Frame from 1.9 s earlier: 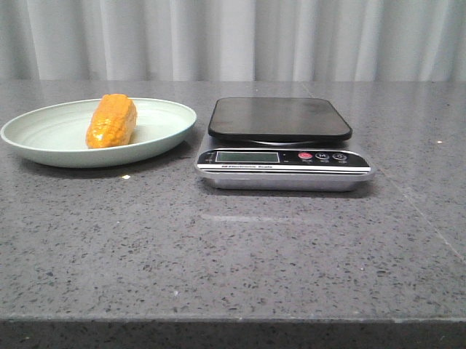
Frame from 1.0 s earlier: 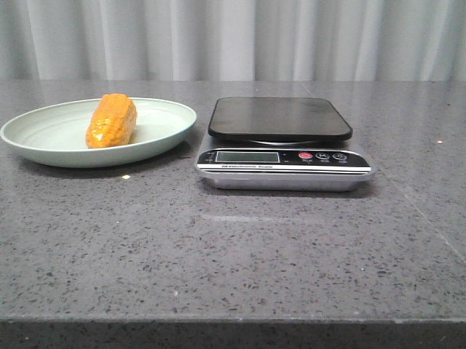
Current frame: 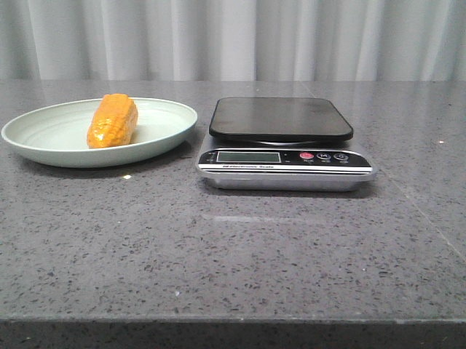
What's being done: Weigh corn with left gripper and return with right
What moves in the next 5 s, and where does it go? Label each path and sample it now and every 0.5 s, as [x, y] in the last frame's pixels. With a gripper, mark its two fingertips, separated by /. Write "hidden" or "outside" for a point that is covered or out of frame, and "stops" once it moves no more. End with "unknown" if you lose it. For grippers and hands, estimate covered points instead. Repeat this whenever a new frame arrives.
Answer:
orange corn cob: [112, 121] [112, 121] [112, 121] [112, 121] [112, 121] [142, 112] [217, 91] [255, 90] [263, 95] stops
left gripper: outside outside outside outside [66, 106]/[141, 98] [106, 122]/[175, 116] [195, 95]/[248, 90] [234, 95]/[289, 87] [237, 89]/[305, 71] outside outside

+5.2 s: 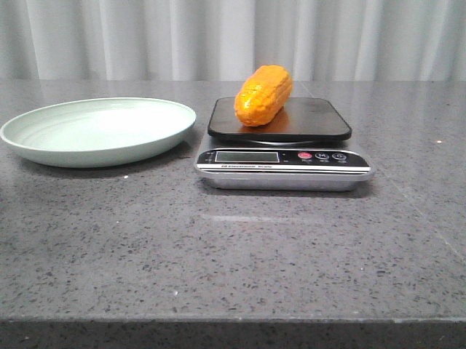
orange corn cob: [264, 95] [264, 95] [264, 95] [264, 95] [264, 95] [264, 95] [264, 95] [264, 95] [264, 95] [209, 84] [131, 86]
right gripper: outside outside outside outside outside outside outside [228, 18]/[305, 27] [228, 92]/[297, 94] [183, 96]/[237, 103] [101, 94]/[156, 108]

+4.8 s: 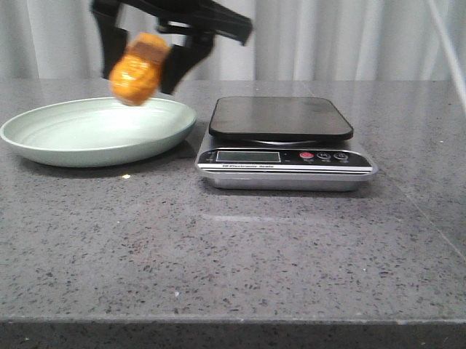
orange corn cob: [139, 69] [120, 108] [119, 119] stops
right gripper: [109, 77]/[167, 92] [90, 115]/[144, 128] [86, 88]/[161, 102] [173, 3]/[241, 9] outside outside outside outside outside outside outside

